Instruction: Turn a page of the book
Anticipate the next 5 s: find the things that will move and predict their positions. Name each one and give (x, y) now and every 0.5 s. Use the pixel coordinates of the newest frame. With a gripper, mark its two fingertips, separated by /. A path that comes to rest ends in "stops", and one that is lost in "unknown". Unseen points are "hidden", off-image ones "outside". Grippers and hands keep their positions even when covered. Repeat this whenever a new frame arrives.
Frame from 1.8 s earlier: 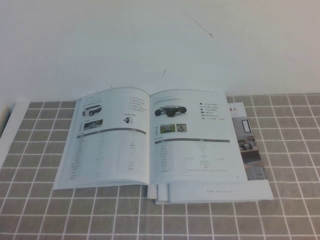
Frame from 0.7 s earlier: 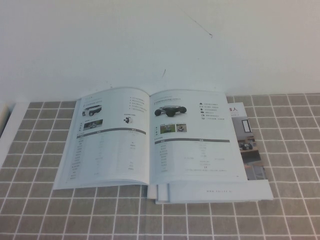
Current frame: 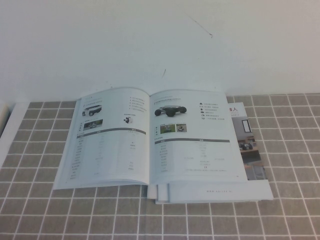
robot's left gripper: outside outside outside outside outside outside (78, 137)/(78, 137) (113, 138)/(113, 138) (142, 144)/(142, 144) (140, 156)/(140, 156) (140, 161)/(140, 161)
robot's right gripper: outside outside outside outside outside outside outside (315, 134)/outside (248, 133)/(260, 133) (233, 147)/(245, 148) (228, 155)/(240, 156)

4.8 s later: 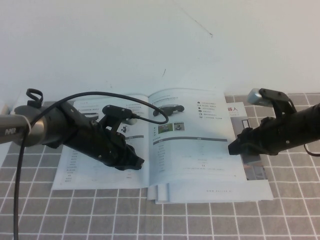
open book with white pages: (150, 140) (150, 140) (150, 138) (150, 134) (148, 134) stops
robot's left gripper: (140, 161)/(140, 161) (139, 161)/(139, 161) (139, 161)/(139, 161) (140, 161)/(140, 161) (140, 159)/(140, 159) (140, 100)/(140, 100) (192, 172)/(192, 172) (196, 198)/(196, 198) (169, 194)/(169, 194) (121, 146)/(121, 146) (147, 161)/(147, 161)
robot's right gripper: (230, 150)/(242, 150) (224, 149)/(234, 150) (221, 146)/(232, 147) (205, 107)/(213, 109) (184, 106)/(192, 105) (179, 105)/(187, 105) stops

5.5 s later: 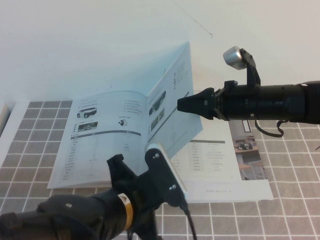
robot's left gripper: (162, 185)/(162, 185) outside (201, 174)/(201, 174) (190, 159)/(190, 159) (183, 149)/(183, 149) (183, 149)/(183, 149) (100, 137)/(100, 137) (105, 139)/(105, 139) (94, 74)/(94, 74) (95, 68)/(95, 68) (127, 70)/(127, 70)
robot's right gripper: (179, 105)/(187, 106) (179, 105)/(187, 105) (179, 104)/(187, 105) (177, 104)/(185, 106) (204, 98)/(210, 97) (208, 142)/(208, 142) (218, 163)/(218, 163) (200, 140)/(200, 140) (157, 126)/(157, 126) (123, 152)/(123, 152) (122, 160)/(122, 160)

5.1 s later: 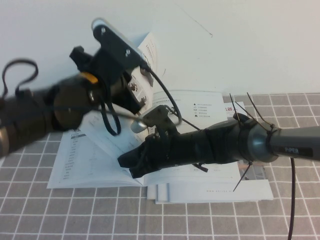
open book with white pages: (143, 133) (143, 134) (143, 135) (144, 137) (144, 140) stops
robot's left gripper: (128, 62)/(128, 62) (157, 64)/(157, 64) (154, 81)/(154, 81) (128, 83)/(128, 83) (116, 125)/(116, 125) (117, 103)/(117, 103) (103, 19)/(103, 19) (78, 94)/(78, 94) (43, 202)/(43, 202) (28, 190)/(28, 190) outside
robot's right gripper: (122, 161)/(122, 161) (118, 162)/(118, 162) (117, 166)/(117, 166) (149, 102)/(149, 102) (187, 133)/(187, 133) (191, 117)/(191, 117) outside outside outside outside outside

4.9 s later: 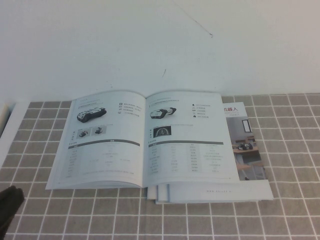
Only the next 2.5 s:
robot's left gripper: (17, 184)/(17, 184) outside outside stops

